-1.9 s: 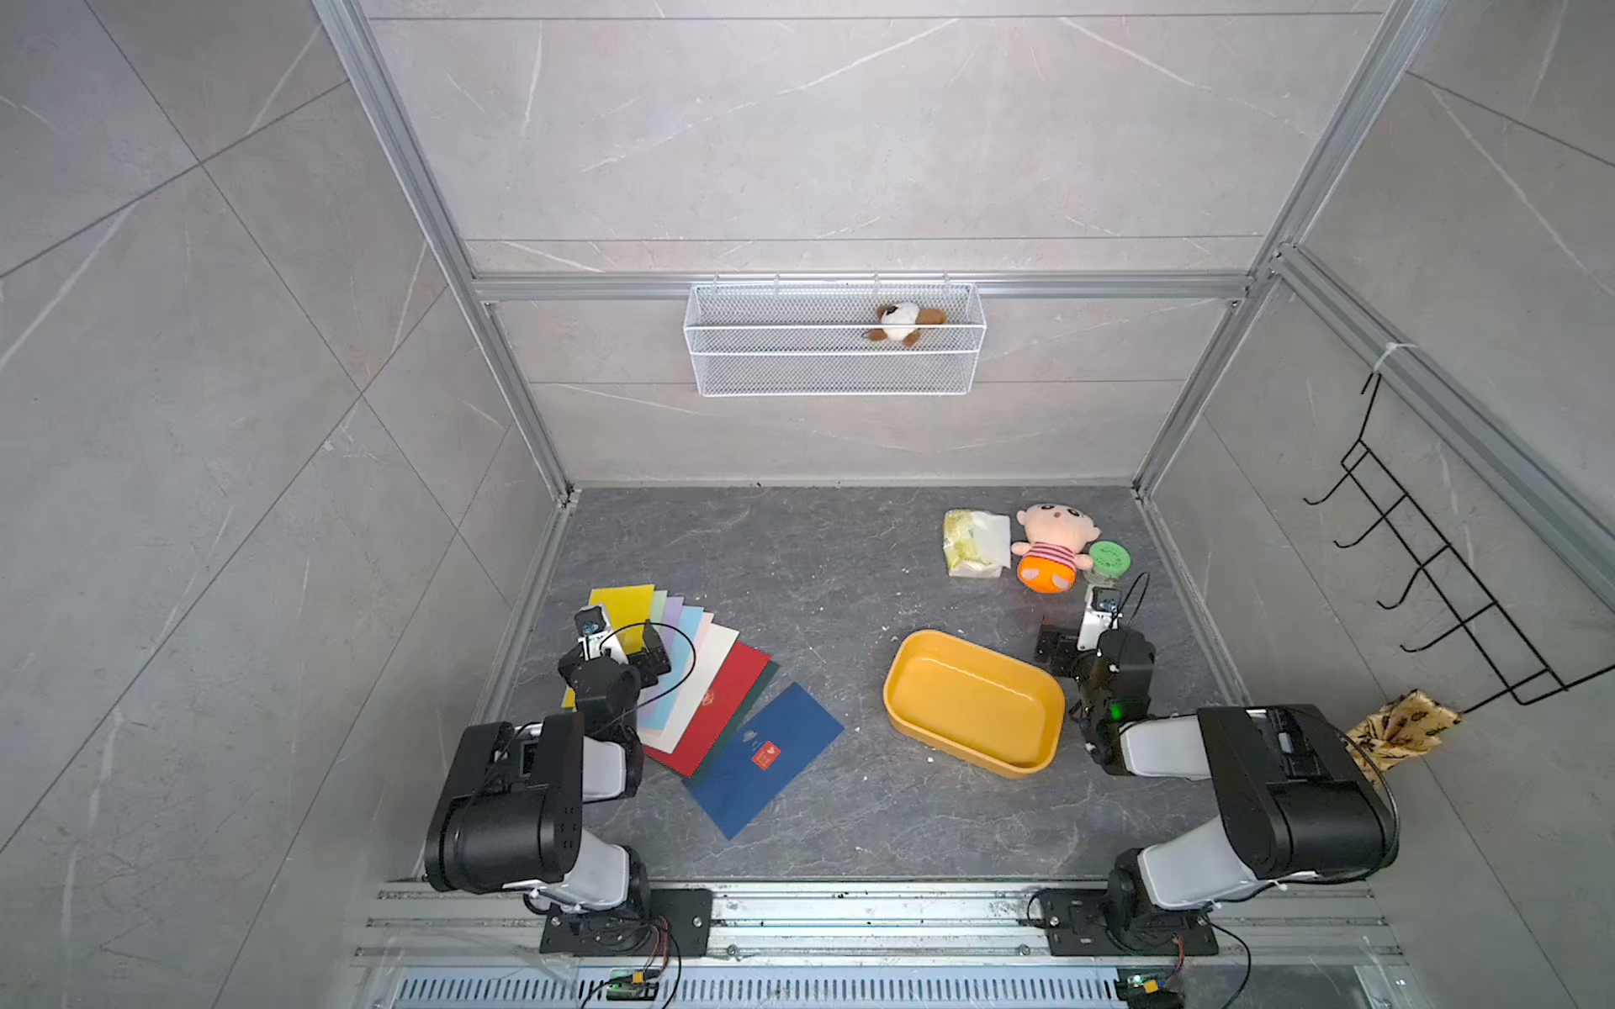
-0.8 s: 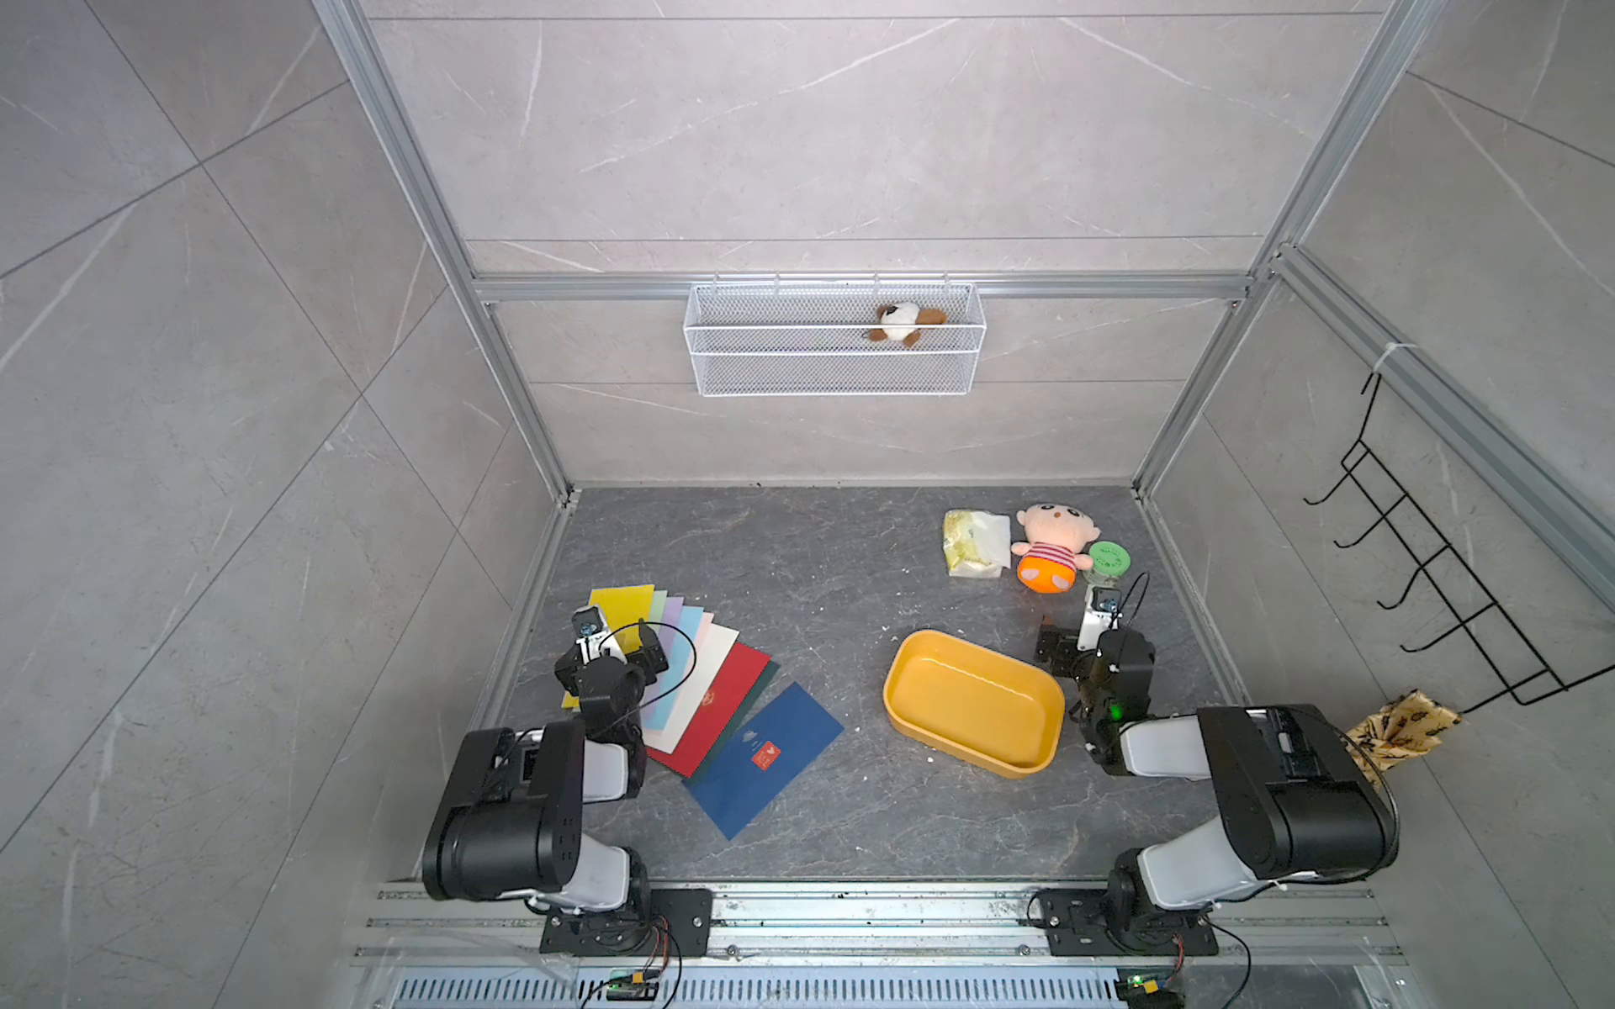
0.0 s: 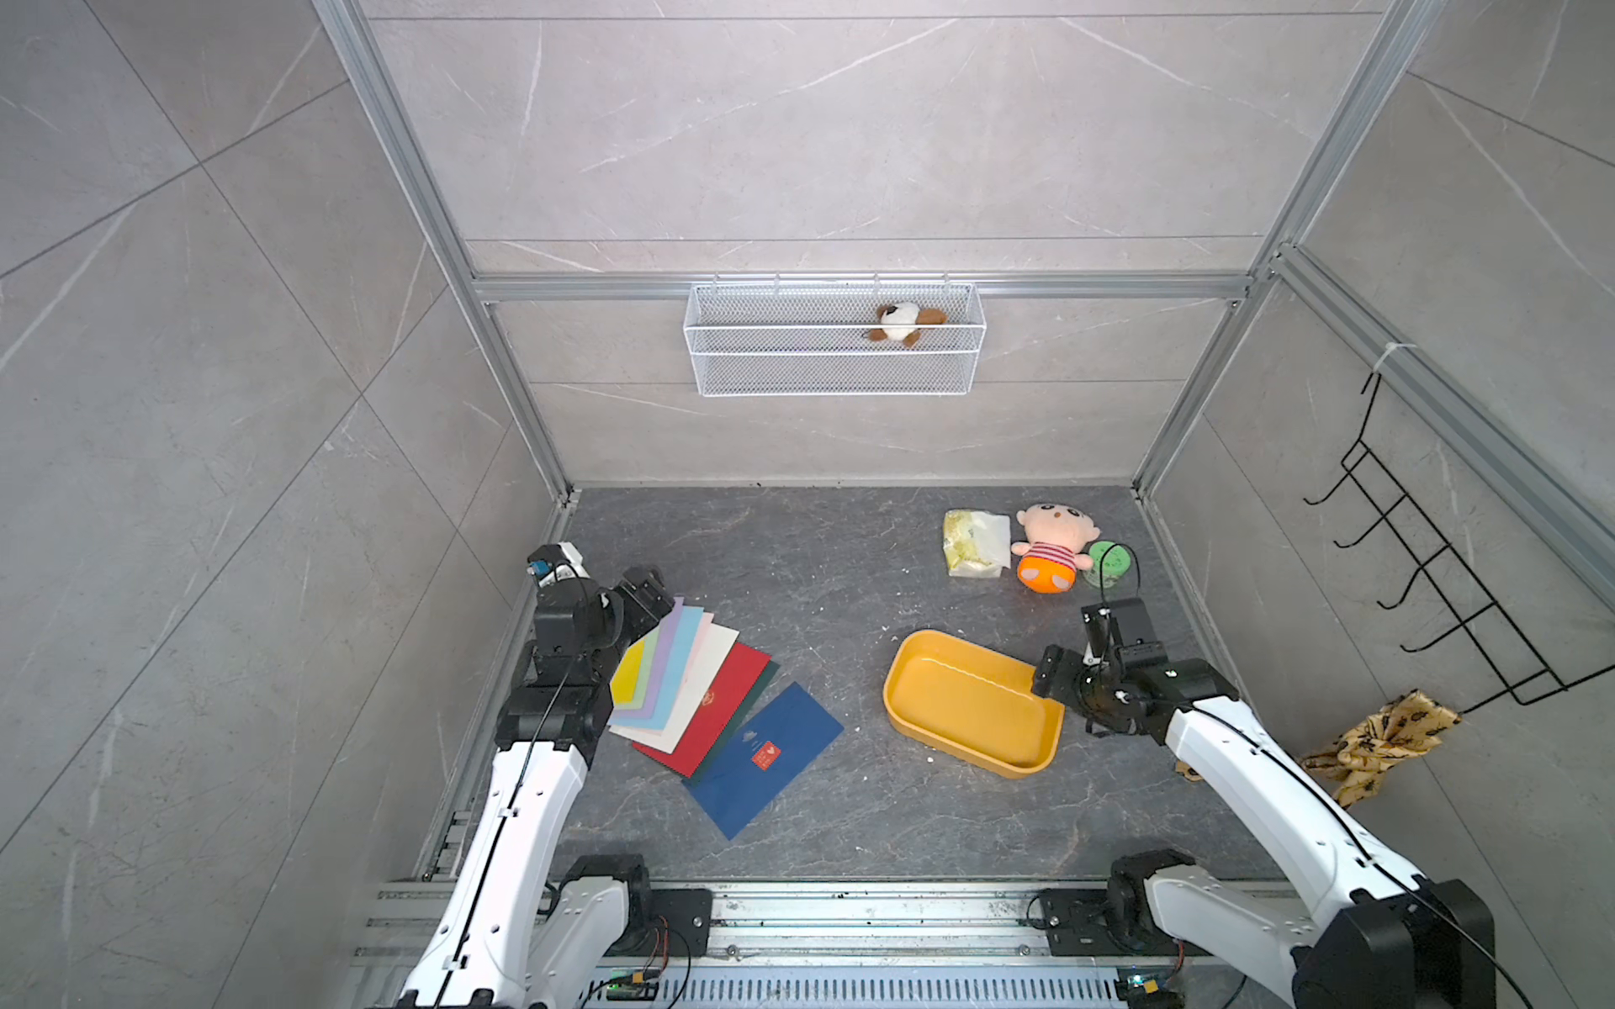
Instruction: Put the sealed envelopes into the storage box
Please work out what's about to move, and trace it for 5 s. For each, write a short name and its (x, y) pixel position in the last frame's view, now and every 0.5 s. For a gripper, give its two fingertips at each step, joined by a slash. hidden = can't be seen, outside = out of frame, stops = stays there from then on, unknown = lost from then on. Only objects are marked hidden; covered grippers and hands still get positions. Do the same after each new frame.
yellow storage box: (974, 701) (964, 699) (921, 621) (913, 633) stops
dark blue envelope: (765, 759) (765, 759) (765, 759) (765, 759) (765, 759) (779, 759) (839, 763) (860, 782) stops
robot's left gripper: (609, 607)/(654, 574) (614, 646)/(661, 615) (627, 651)/(672, 623) (649, 660)/(693, 633) (699, 703)/(736, 680) (779, 760)/(816, 753) (886, 780)/(923, 788) (832, 768)/(876, 768) (823, 775)/(857, 767) stops
robot's right gripper: (1035, 681)/(1086, 705) (1035, 723)/(1039, 724) (985, 625)/(989, 626) (974, 628)/(986, 629) (963, 631)/(989, 633) (915, 710)/(941, 707) (919, 712)/(946, 710) (899, 753)/(926, 749) (889, 768)/(920, 773) (871, 754)/(898, 764) (863, 756)/(888, 768)

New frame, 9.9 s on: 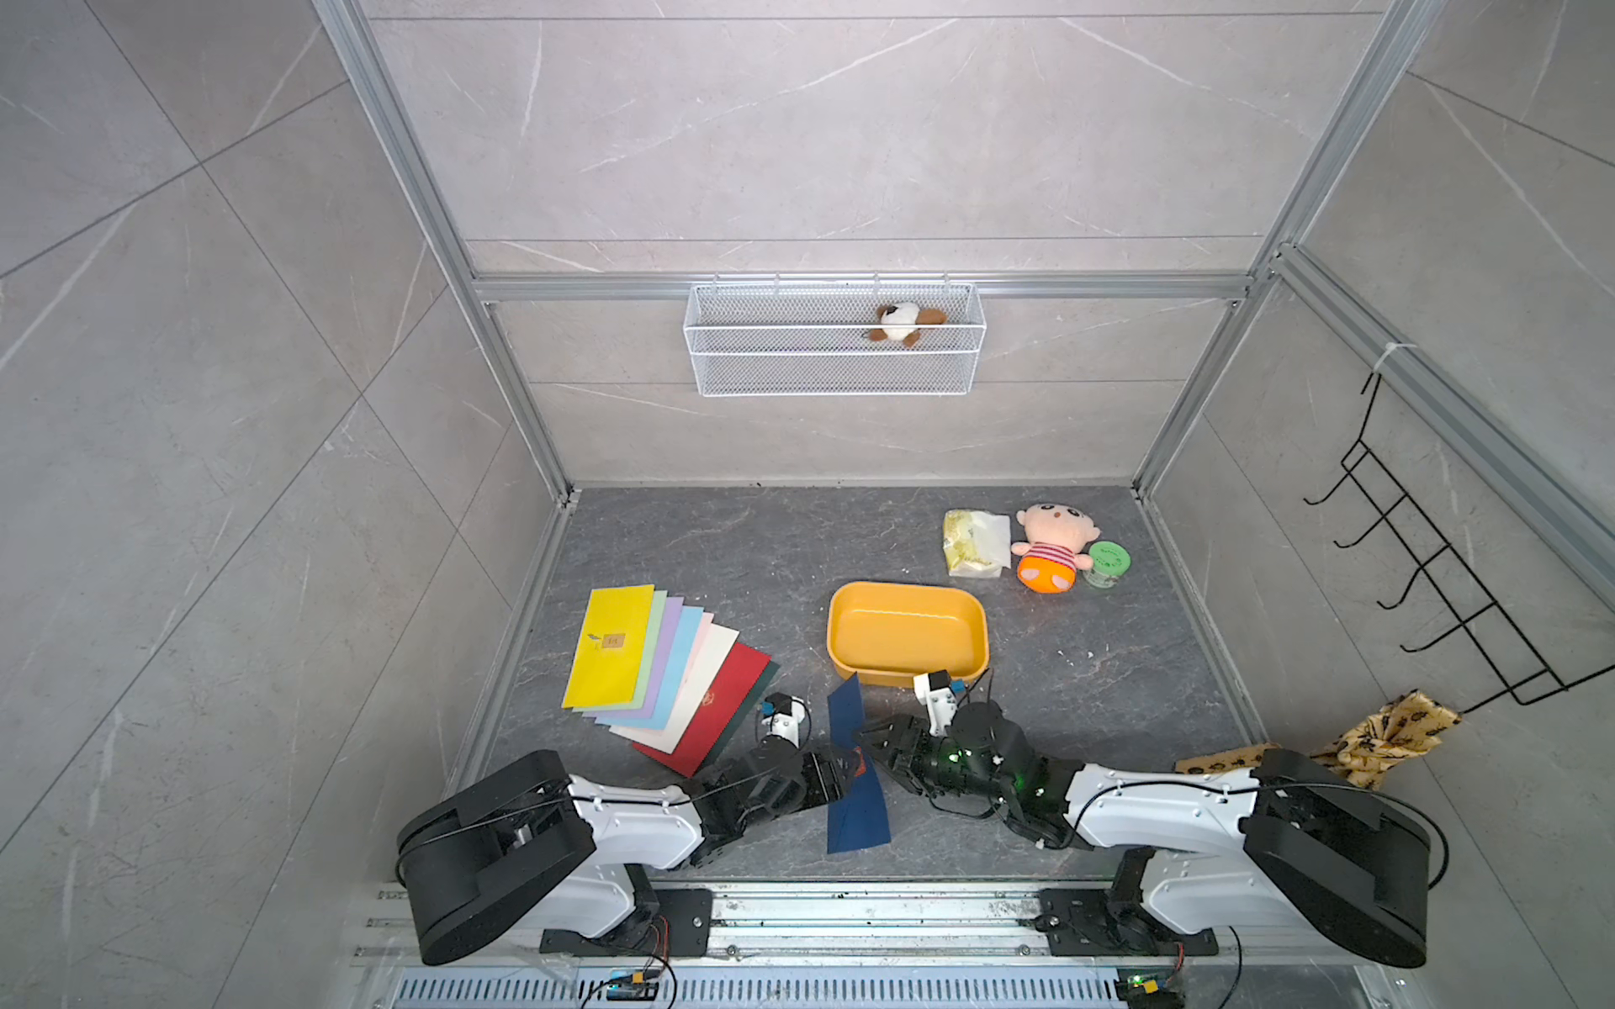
dark blue envelope: (855, 764) (860, 772) (873, 732) (868, 719) (865, 665) (864, 585) (882, 568) (915, 595) (913, 623) stops
robot's left gripper: (839, 769)/(866, 760) (838, 777)/(865, 769) (821, 730)/(849, 727) (843, 716)/(856, 720) (845, 691)/(845, 691) (864, 548)/(865, 548) (895, 560)/(895, 560) (909, 602)/(909, 602) (922, 619)/(922, 619) (910, 622)/(910, 623) (904, 621)/(904, 630)
robot's right gripper: (851, 736)/(866, 751) (871, 764)/(872, 764) (884, 724)/(885, 724) (882, 708)/(882, 708) (890, 694)/(899, 695) (974, 686)/(1004, 688) (1004, 699)/(1037, 699) stops

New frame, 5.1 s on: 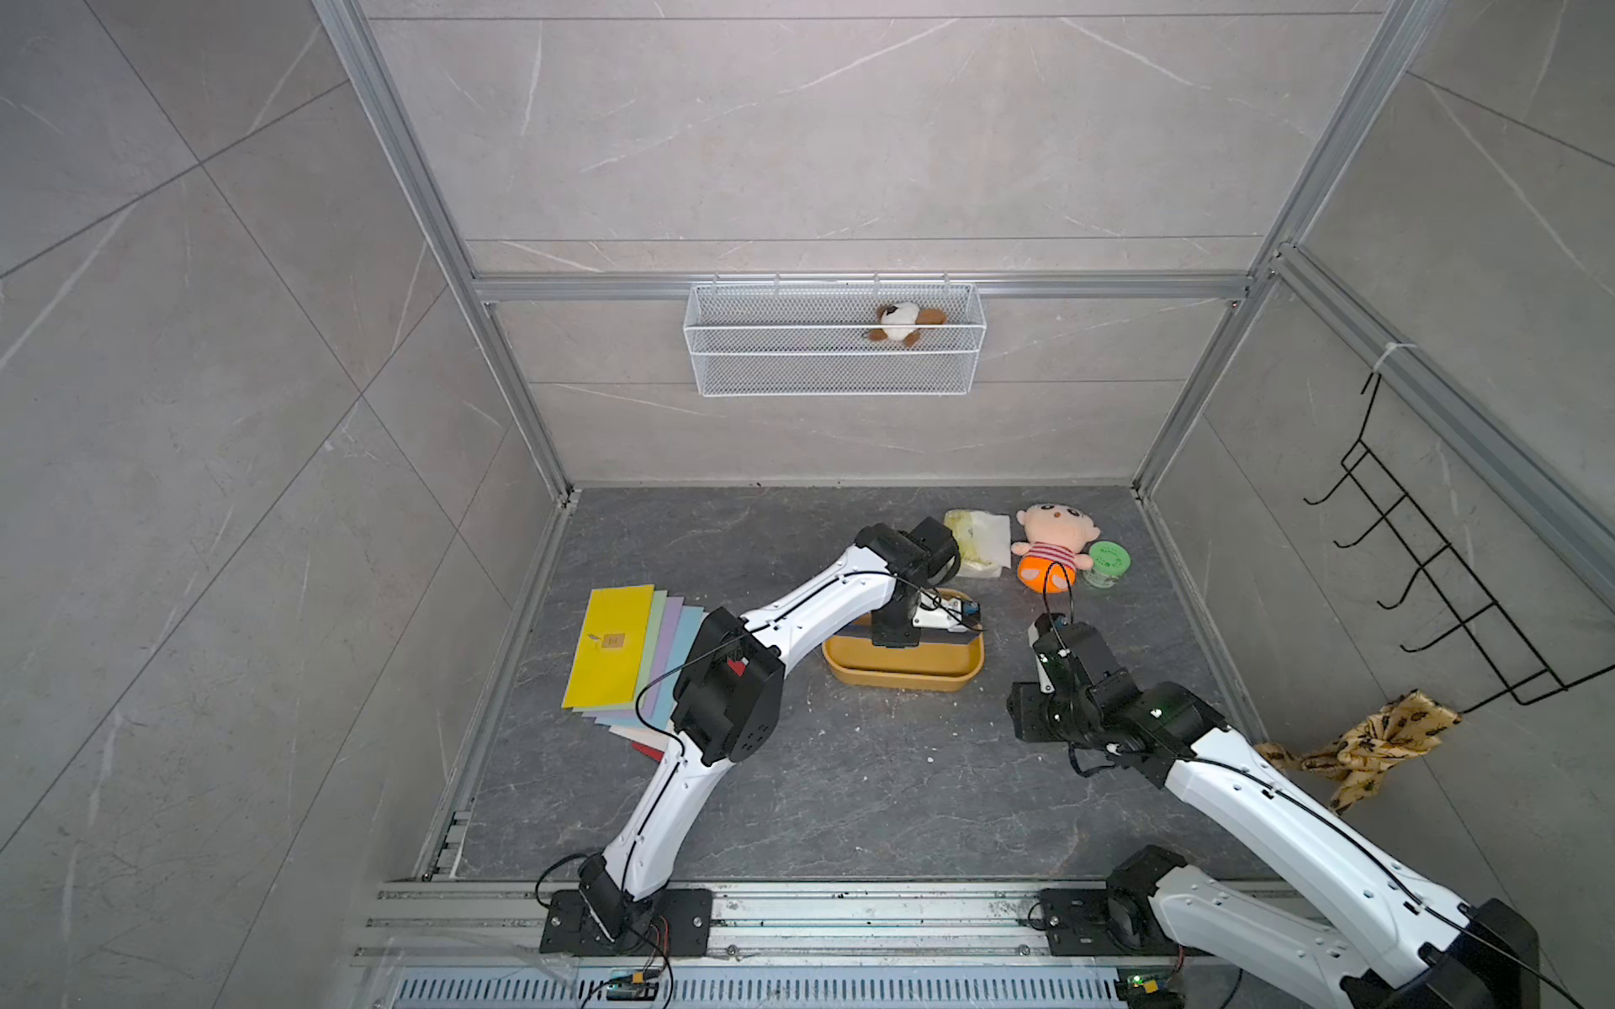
yellow envelope: (611, 646) (611, 646) (611, 646) (611, 646) (611, 646) (611, 646) (611, 646) (633, 648) (696, 686) (741, 720) (744, 729)
tan envelope: (623, 651) (623, 651) (623, 651) (623, 651) (623, 651) hidden (623, 651) hidden hidden hidden (742, 716)
lavender envelope: (638, 658) (638, 658) (638, 658) (638, 658) (638, 658) (638, 658) (638, 658) (647, 658) (706, 697) (753, 736) (757, 749)
light blue envelope: (659, 666) (659, 666) (659, 666) (659, 666) (659, 666) (659, 666) (659, 666) (663, 668) (717, 709) (759, 750) (762, 767)
cream envelope: (681, 684) (681, 684) (681, 684) (681, 684) (681, 684) (681, 684) (681, 684) (685, 688) (733, 733) (769, 778) (772, 795)
red envelope: (704, 704) (704, 704) (704, 704) (704, 704) (704, 704) (704, 704) (704, 704) (702, 706) (740, 752) (772, 798) (775, 815)
dark green envelope: hidden hidden hidden (714, 714) (714, 714) (714, 714) (714, 714) (714, 714) (747, 760) (775, 807) (780, 825)
robot's left gripper: (902, 626)/(902, 637) (908, 585)/(909, 609) (906, 549)/(910, 581) (861, 533)/(887, 565) (763, 693)/(798, 692) (665, 656)/(699, 633) (609, 634)/(632, 609) (641, 643)/(667, 620) (712, 677)/(744, 658) (761, 721)/(801, 701) (705, 711)/(742, 681)
robot's right gripper: (1009, 704)/(1042, 704) (1008, 705)/(1041, 704) (1007, 706)/(1041, 705) (1005, 703)/(1040, 703) (995, 689)/(1029, 689) (986, 687)/(1020, 687) (990, 686)/(1024, 687) (997, 690)/(1031, 690) (1008, 692)/(1041, 692) (993, 713)/(1024, 715) (902, 741)/(930, 746)

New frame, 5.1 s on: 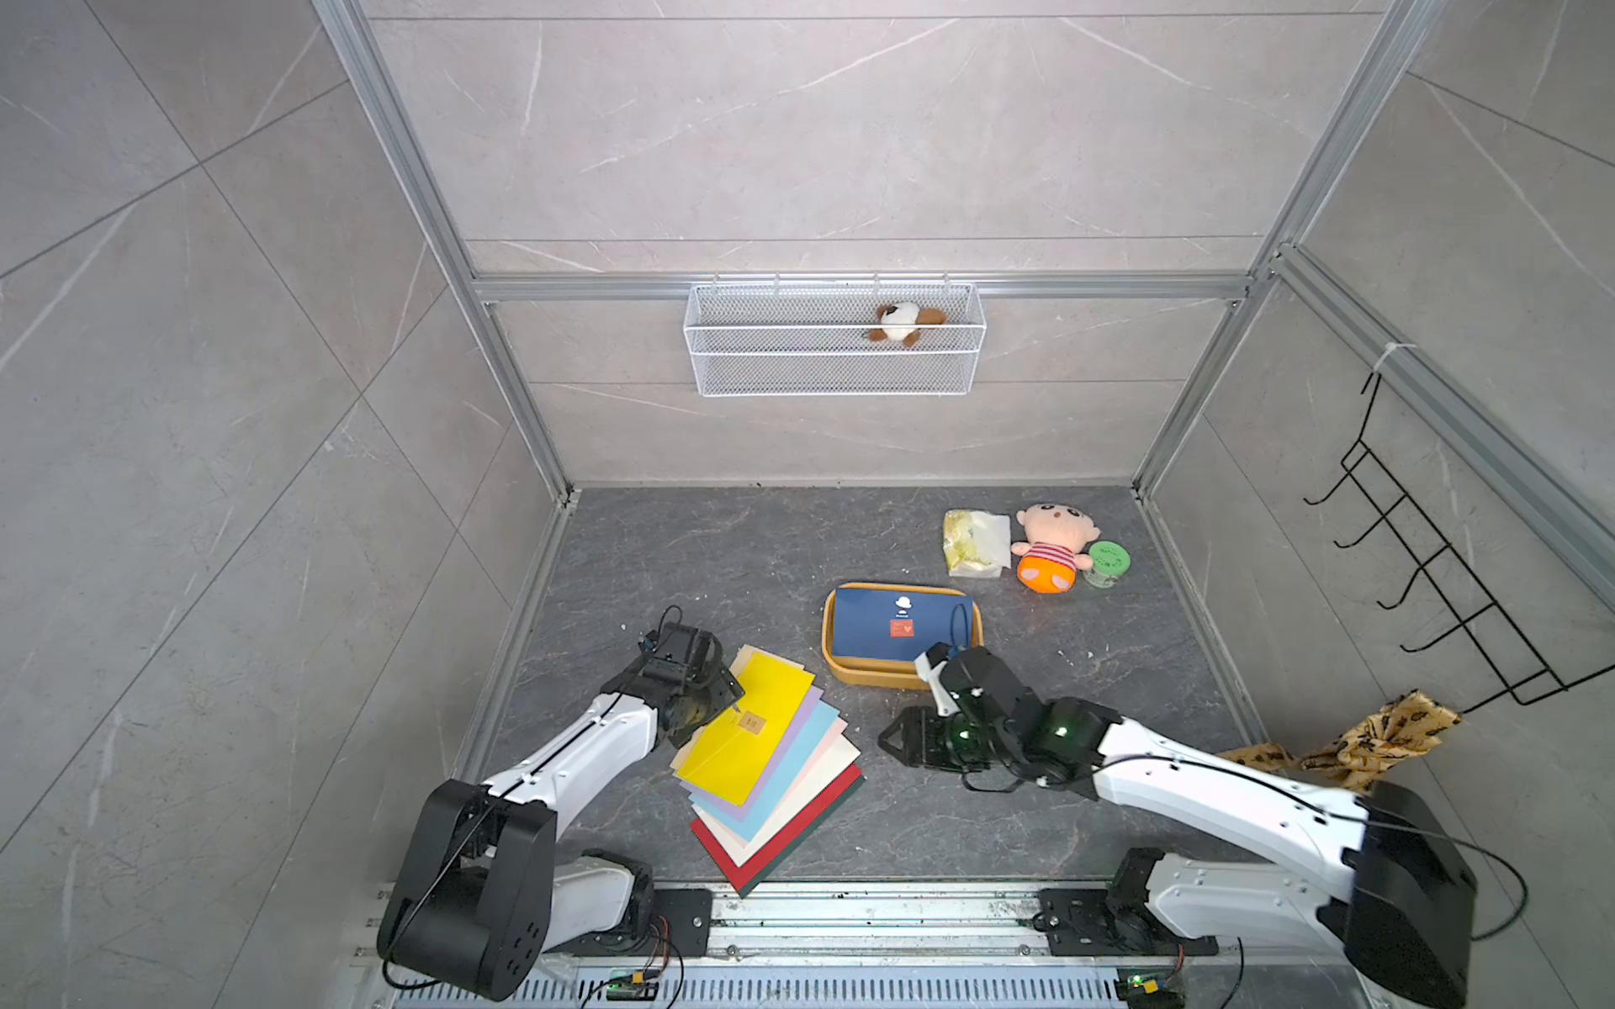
yellow envelope: (744, 729) (744, 729) (744, 726) (741, 722) (736, 713) (734, 709) (752, 670) (782, 622) (788, 637) (814, 634) (854, 619)
robot's left gripper: (698, 711)/(733, 681) (705, 715)/(739, 688) (706, 713)/(740, 687) (708, 710)/(740, 685) (708, 710)/(741, 685) (709, 710)/(742, 685) (684, 646)/(722, 621) (758, 618)/(778, 616) (769, 640)/(778, 642) (769, 628)/(769, 628) (824, 591)/(824, 591)
robot's right gripper: (873, 741)/(901, 745) (777, 712)/(804, 719) (769, 714)/(795, 724) (759, 708)/(780, 718) (748, 697)/(766, 706) (744, 705)/(748, 707) (742, 669)/(744, 670) (796, 646)/(797, 646) (805, 641)/(805, 641) (818, 636)/(828, 635) (939, 647)/(966, 646)

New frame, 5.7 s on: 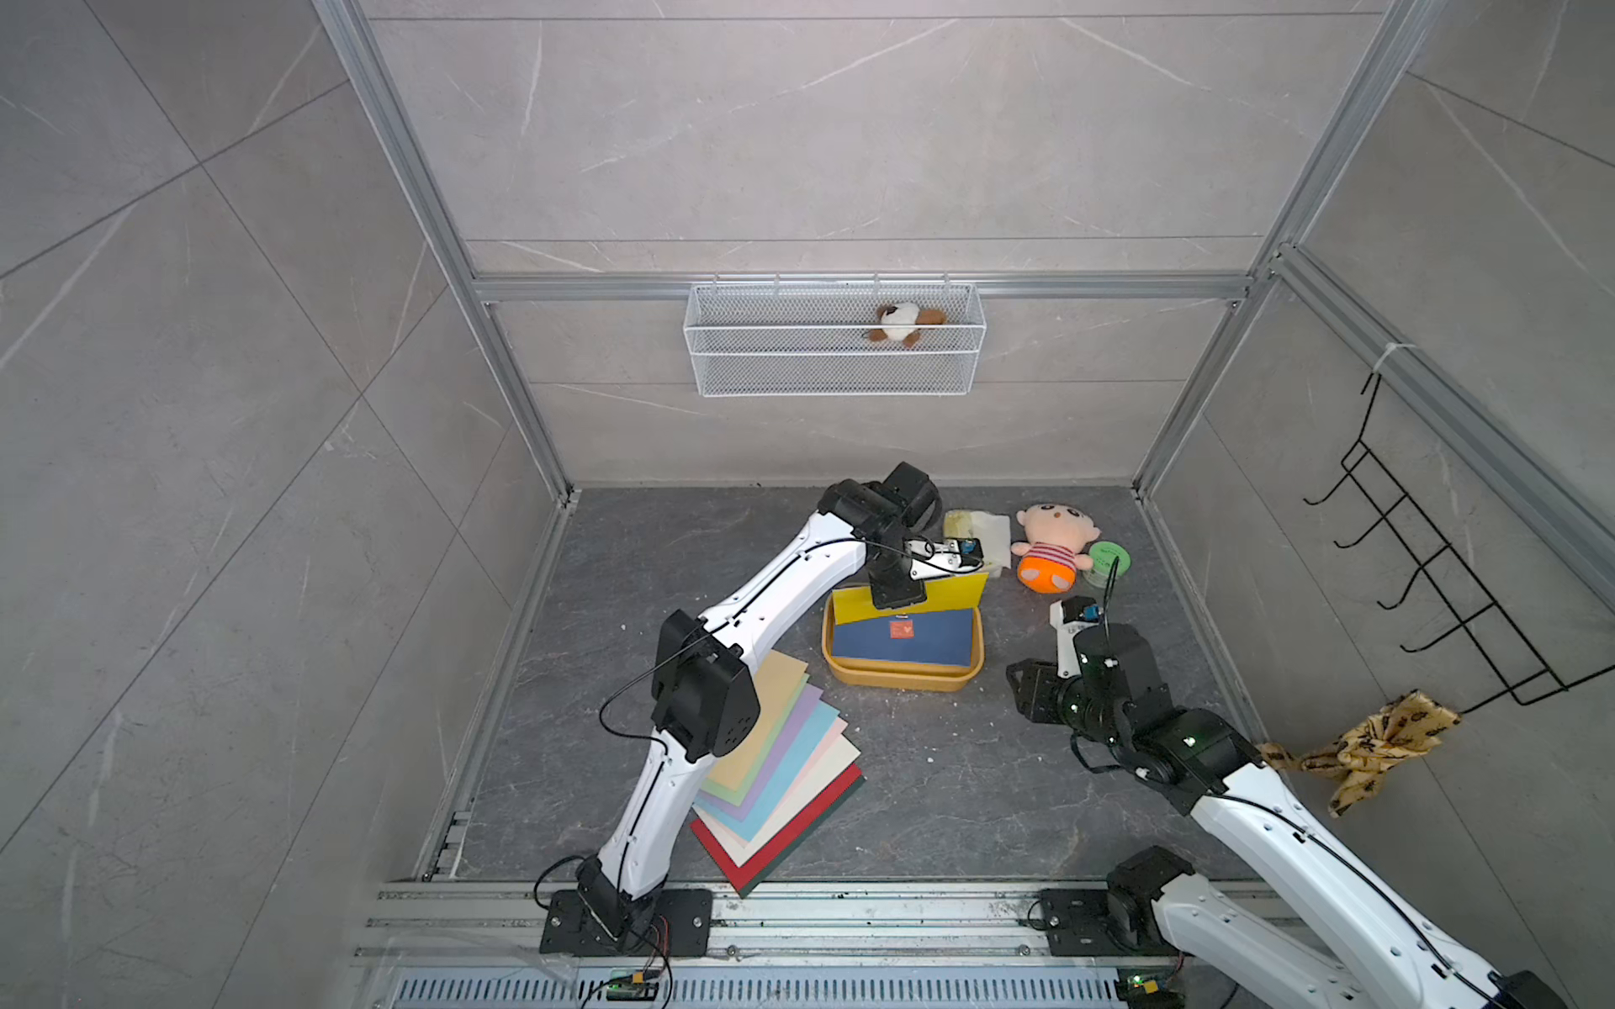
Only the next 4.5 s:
yellow envelope: (911, 598) (912, 614) (913, 630) stops
robot's left gripper: (914, 593)/(914, 593) (914, 607)/(914, 607) (921, 615)/(921, 615) (919, 612)/(923, 632) (866, 556)/(888, 582) (698, 685)/(728, 671) (696, 710)/(723, 692) (704, 704)/(726, 689) stops
robot's right gripper: (1009, 671)/(1039, 673) (1013, 676)/(1044, 678) (1012, 676)/(1043, 679) (1011, 677)/(1042, 679) (1004, 679)/(1034, 684) (879, 717)/(905, 723) (753, 728)/(777, 734) stops

